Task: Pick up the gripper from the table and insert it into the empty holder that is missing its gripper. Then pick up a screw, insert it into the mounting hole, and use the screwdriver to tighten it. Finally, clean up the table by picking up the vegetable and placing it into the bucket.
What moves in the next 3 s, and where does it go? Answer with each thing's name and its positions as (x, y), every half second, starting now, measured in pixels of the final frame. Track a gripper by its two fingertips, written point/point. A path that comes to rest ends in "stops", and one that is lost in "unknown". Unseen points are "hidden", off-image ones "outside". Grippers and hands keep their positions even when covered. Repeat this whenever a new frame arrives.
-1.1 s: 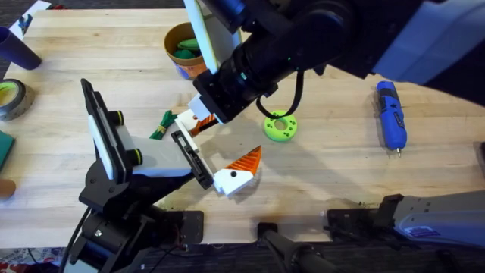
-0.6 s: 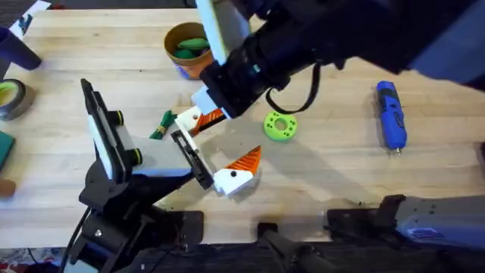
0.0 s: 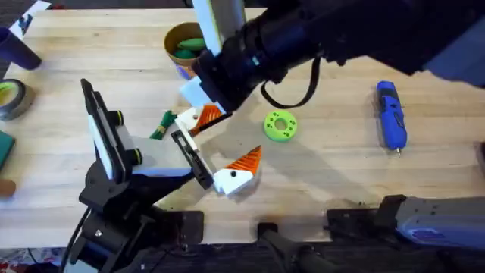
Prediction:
right gripper: (200, 96)/(204, 93) (204, 106)/(208, 103) (201, 114)/(205, 111) (199, 115)/(203, 111) (200, 116)/(204, 112) (199, 117)/(202, 113) (192, 124)/(213, 105)

